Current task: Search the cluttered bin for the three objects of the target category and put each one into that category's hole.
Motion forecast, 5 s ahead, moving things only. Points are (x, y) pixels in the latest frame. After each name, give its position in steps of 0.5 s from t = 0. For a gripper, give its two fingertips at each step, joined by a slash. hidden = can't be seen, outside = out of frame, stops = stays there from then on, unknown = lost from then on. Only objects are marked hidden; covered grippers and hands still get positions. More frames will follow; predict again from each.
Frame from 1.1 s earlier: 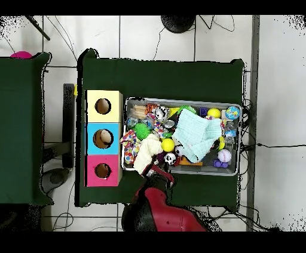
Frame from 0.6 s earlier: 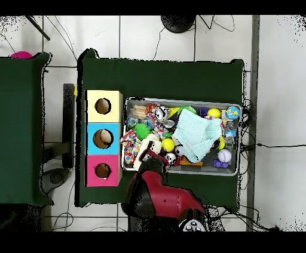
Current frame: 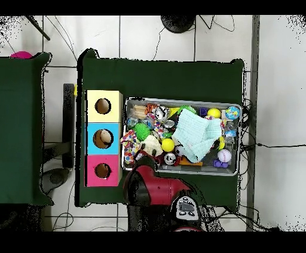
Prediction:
cream knitted cloth: (148, 153) (148, 157) (149, 156) (153, 153) (162, 151) (175, 150) (180, 150) (182, 150) stops
gripper: (147, 146)/(155, 150) (148, 151)/(156, 156) (153, 152)/(153, 152) (157, 150)/(157, 150) (172, 147)/(172, 147) (189, 147)/(189, 147) (197, 148)/(197, 148) (204, 146)/(204, 147) (201, 144)/(209, 149) (192, 146)/(201, 151) (166, 150)/(175, 154)

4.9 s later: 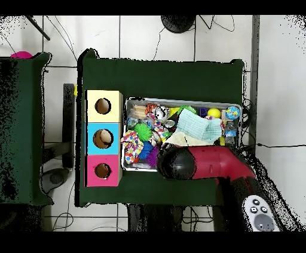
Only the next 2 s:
gripper: (172, 149)/(181, 154) (151, 154)/(160, 159) (149, 160)/(155, 166) (149, 164)/(155, 171) (147, 173)/(152, 180)

